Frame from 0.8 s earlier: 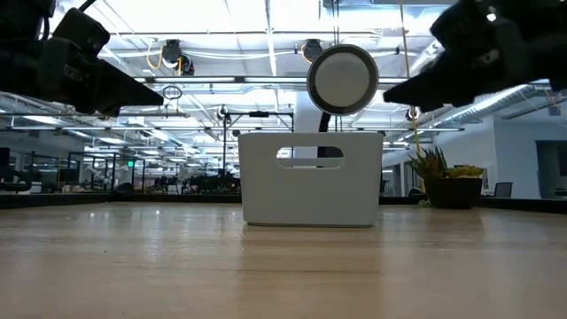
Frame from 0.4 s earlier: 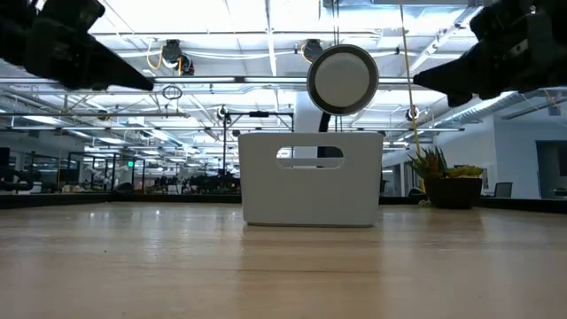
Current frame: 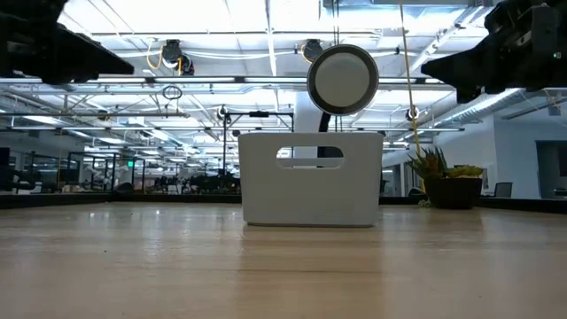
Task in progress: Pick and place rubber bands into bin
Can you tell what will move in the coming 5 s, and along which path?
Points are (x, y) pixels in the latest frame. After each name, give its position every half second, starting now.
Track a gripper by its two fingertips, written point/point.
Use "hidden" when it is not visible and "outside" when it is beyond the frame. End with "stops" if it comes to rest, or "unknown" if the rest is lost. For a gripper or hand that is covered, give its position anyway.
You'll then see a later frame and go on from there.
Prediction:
robot's left gripper: (133, 67)/(133, 67) (123, 68)/(123, 68) (139, 104)/(139, 104) (139, 108)/(139, 108) (139, 100)/(139, 100) (131, 87)/(131, 87) (130, 79)/(130, 79) (130, 80)/(130, 80) (131, 76)/(130, 76) stops
robot's right gripper: (426, 75)/(426, 75) (433, 75)/(433, 75) (428, 94)/(428, 94) (428, 112)/(428, 112) (426, 103)/(426, 103) (432, 88)/(432, 88) (442, 74)/(442, 74) (444, 69)/(444, 69) stops

